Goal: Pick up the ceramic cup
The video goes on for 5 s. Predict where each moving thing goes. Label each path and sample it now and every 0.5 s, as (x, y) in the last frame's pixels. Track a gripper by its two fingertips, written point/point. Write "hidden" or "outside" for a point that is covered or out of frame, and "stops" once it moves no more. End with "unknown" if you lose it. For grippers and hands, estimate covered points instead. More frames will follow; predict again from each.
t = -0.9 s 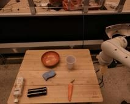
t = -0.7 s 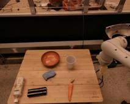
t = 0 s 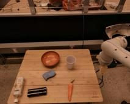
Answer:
robot's right gripper: (99, 74)/(95, 59) (99, 74)/(95, 59) (97, 70)/(92, 56) (95, 67)/(89, 53) (93, 63)/(85, 51) (89, 61)/(80, 49) (87, 61)/(77, 50) (84, 62)/(73, 51) (81, 63)/(71, 53) (79, 63)/(68, 53) (77, 63)/(67, 53)

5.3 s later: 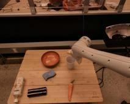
robot's right gripper: (77, 63)/(66, 54) (77, 63)/(66, 55) (77, 64)/(66, 56) (76, 65)/(65, 58) (76, 66)/(65, 59) (76, 66)/(65, 59) (76, 66)/(65, 60) (76, 66)/(64, 60) (75, 66)/(65, 61) (74, 66)/(66, 61) (71, 64)/(69, 63)

